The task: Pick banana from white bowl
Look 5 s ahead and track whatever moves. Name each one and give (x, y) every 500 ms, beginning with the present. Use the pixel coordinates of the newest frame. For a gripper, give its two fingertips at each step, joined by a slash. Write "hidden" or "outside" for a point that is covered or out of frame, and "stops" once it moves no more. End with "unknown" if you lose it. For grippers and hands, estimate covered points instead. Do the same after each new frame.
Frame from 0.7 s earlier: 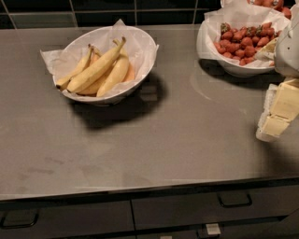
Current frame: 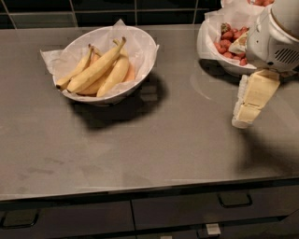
robot gripper: (239, 125)/(229, 49) (218, 117)/(207, 46) (198, 109)/(185, 42) (181, 98)/(164, 34) (164, 83)/(141, 21) (152, 74)/(123, 12) (144, 72)/(114, 14) (132, 71)/(100, 17) (124, 69)/(93, 16) (119, 69)/(92, 19) (112, 64)/(93, 30)

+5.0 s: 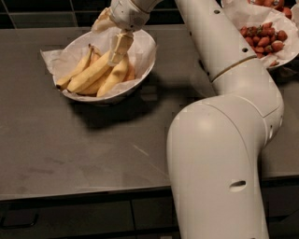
long yellow banana: (95, 70) (95, 70) (95, 70) (95, 70) (95, 70) (95, 70) (96, 70) (96, 70) (98, 68) (99, 65) (96, 63)
robot gripper: (112, 64)/(93, 30) (114, 66)/(92, 26) (113, 67)/(92, 28) (110, 68)/(91, 33) (108, 70)/(92, 36) (107, 71)/(94, 41) (108, 70)/(97, 48) (108, 68)/(100, 52) (113, 63)/(106, 47) (117, 56)/(112, 39) (115, 54)/(111, 34)

